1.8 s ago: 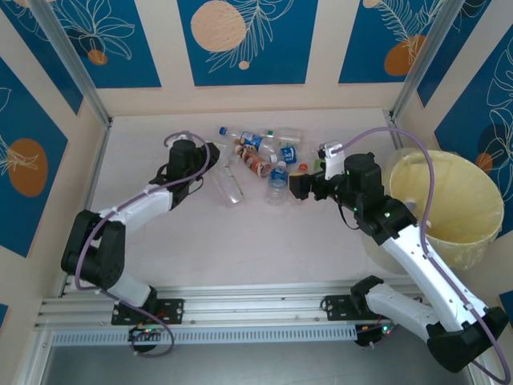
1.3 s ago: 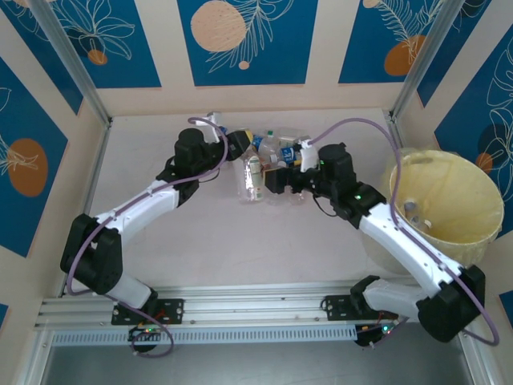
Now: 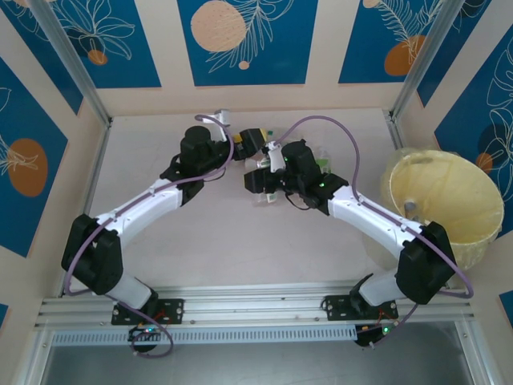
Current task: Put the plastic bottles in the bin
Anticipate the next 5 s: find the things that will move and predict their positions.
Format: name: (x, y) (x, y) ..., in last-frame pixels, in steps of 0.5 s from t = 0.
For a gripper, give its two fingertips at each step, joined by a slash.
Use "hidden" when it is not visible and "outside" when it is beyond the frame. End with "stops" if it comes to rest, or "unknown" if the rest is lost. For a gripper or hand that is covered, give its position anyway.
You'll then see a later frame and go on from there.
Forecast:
large clear bottle with green band: (263, 168) (277, 163) (322, 144) (410, 148) (456, 156) (465, 187) (449, 199) hidden hidden (431, 196) (431, 196)
robot's left gripper: (242, 133)/(261, 128) (202, 135)/(226, 128) (214, 143)/(240, 145) (217, 144)/(242, 147) (219, 146)/(244, 149) (223, 142)/(247, 145) (222, 142)/(247, 145) (216, 145)/(241, 145) (211, 145)/(235, 141) (206, 154)/(227, 142) (193, 171)/(211, 155)
robot's right gripper: (252, 172)/(266, 170) (271, 166)/(286, 163) (312, 144)/(330, 142) (400, 149)/(424, 153) (461, 159)/(487, 171) (479, 201)/(501, 220) (470, 200)/(497, 223) (454, 187)/(486, 209) (393, 152)/(429, 170) (301, 146)/(335, 143) (301, 170)/(323, 175)

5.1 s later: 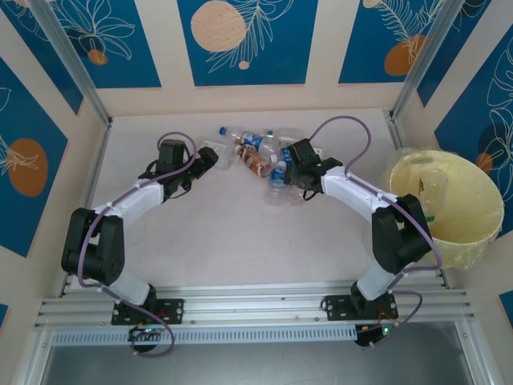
orange-capped bottle: (298, 184) (298, 184) (299, 184) (311, 174) (329, 160) (354, 152) (410, 168) (455, 184) (457, 197) hidden hidden
robot's left gripper: (191, 172)/(210, 155) (189, 172)/(207, 156) (189, 173)/(207, 156) (191, 175)/(209, 158) (193, 177)/(211, 160) (196, 180)/(213, 162) (198, 177)/(214, 159) (200, 172)/(216, 155) (203, 167)/(219, 150) (203, 166)/(220, 148) (202, 170)/(219, 153)
robot's right gripper: (303, 173)/(323, 177) (301, 183)/(319, 188) (302, 187)/(315, 189) (304, 175)/(317, 177) (310, 159)/(325, 160) (363, 149)/(380, 151) (417, 160)/(436, 167) (454, 194)/(470, 206) (457, 211)/(474, 227) (449, 200)/(478, 225) (438, 188)/(471, 213)

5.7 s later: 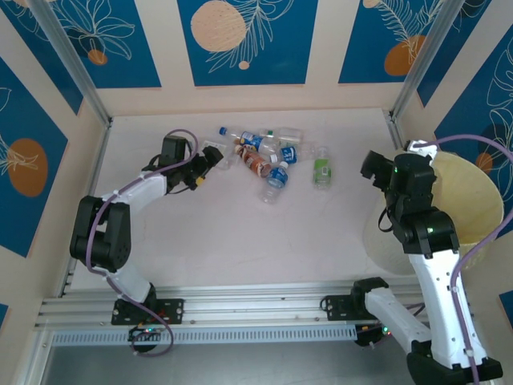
blue-label water bottle with white cap: (275, 183) (275, 183) (275, 183) (275, 183) (275, 183) (277, 182) (301, 154) (394, 153) (433, 167) (425, 174) (413, 192)
robot's left gripper: (200, 174)/(217, 156) (202, 173)/(219, 156) (214, 172)/(234, 160) (211, 173)/(232, 161) (210, 176)/(231, 164) stops
robot's right gripper: (392, 156)/(428, 175) (298, 147)/(333, 147) (288, 162)/(318, 166) (284, 171)/(311, 177) (271, 179)/(294, 186) (275, 182)/(292, 187) (298, 156)/(316, 158) (399, 149)/(423, 156) (436, 183)/(456, 196) (418, 189)/(438, 202) (411, 180)/(436, 198)

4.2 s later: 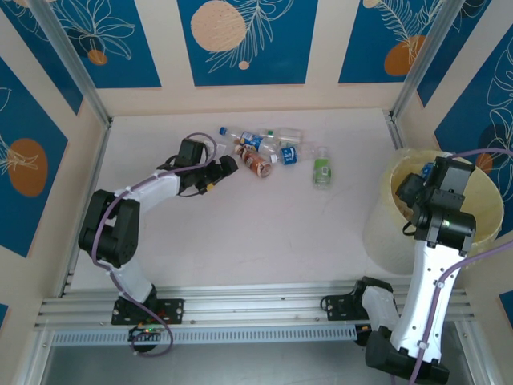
blue-label water bottle with white cap: (431, 174) (422, 174) (407, 204) hidden hidden hidden (411, 213) stops
square clear bottle with white label: (215, 154) (215, 154) (215, 154) (215, 154) (215, 154) (215, 154) (215, 154) (215, 152) (215, 152) (212, 171) (205, 181)
robot's left gripper: (211, 180)/(232, 167) (211, 178)/(232, 165) (211, 178)/(231, 165) (210, 178)/(230, 164) (209, 178)/(229, 164) (185, 165)/(202, 146) (189, 153)/(203, 131) (192, 149)/(205, 127) (192, 152)/(207, 132) (189, 169)/(205, 153) (183, 172)/(202, 160)
robot's right gripper: (426, 190)/(445, 203) (414, 186)/(434, 200) (413, 178)/(444, 202) (426, 177)/(458, 204) (396, 159)/(425, 178) (339, 162)/(366, 163) (316, 169)/(347, 164) (317, 174)/(349, 168) (318, 176)/(351, 169) (319, 176)/(351, 169) (308, 175)/(340, 168)

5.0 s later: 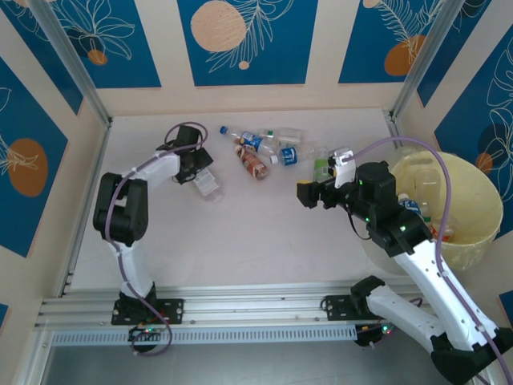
blue-label water bottle with white cap: (411, 213) (411, 213) (411, 213) (411, 213) (412, 211) (415, 206) (418, 201) (419, 197) (417, 197) (416, 196) hidden
square clear bottle with white label: (205, 181) (227, 171) (254, 165) (268, 169) (306, 178) (364, 187) (422, 197) hidden (439, 197) hidden hidden
yellow lined bin: (434, 210) (434, 210) (434, 210) (434, 210) (434, 208) (436, 203) (438, 199) stops
robot's left gripper: (183, 172)/(202, 160) (208, 153)/(228, 146) (244, 142)/(261, 140) (249, 143)/(268, 141) (212, 141)/(234, 135) (210, 148)/(233, 142) (209, 149)/(231, 142) (211, 152)/(231, 143) (215, 150)/(235, 141) (216, 152)/(235, 142) (218, 155)/(237, 144)
robot's right gripper: (309, 175)/(340, 168) (273, 177)/(300, 172) (254, 170)/(280, 168) (262, 165)/(274, 164) (316, 166)/(332, 164) (418, 180)/(439, 184) (458, 208)/(476, 221) (466, 196)/(473, 214) (472, 183)/(477, 202) (465, 179)/(476, 218) (411, 151)/(436, 180)

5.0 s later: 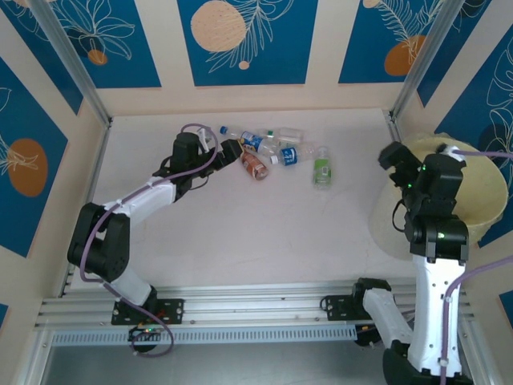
green-label bottle: (322, 168) (322, 168) (322, 168) (322, 168) (323, 165) (359, 138) (406, 149) hidden (422, 192) (419, 192) hidden
small clear bottle with blue label: (293, 154) (293, 154) (293, 154) (293, 155) (294, 156) (297, 162) (300, 166) (299, 165) stops
robot's left gripper: (218, 155)/(237, 144) (214, 162)/(233, 150) (210, 167)/(230, 154) (208, 172)/(229, 160) (205, 170)/(227, 159) (207, 173)/(228, 161) (208, 175)/(227, 162) (216, 176)/(236, 168) stops
robot's right gripper: (408, 150)/(433, 178) (316, 151)/(346, 157) (315, 166)/(343, 172) (320, 163)/(343, 166) (325, 168)/(338, 168) (360, 141)/(378, 140) (423, 159)/(443, 155) (426, 192)/(447, 182) (421, 189)/(458, 173) (422, 156)/(471, 155) (360, 137)/(395, 140)

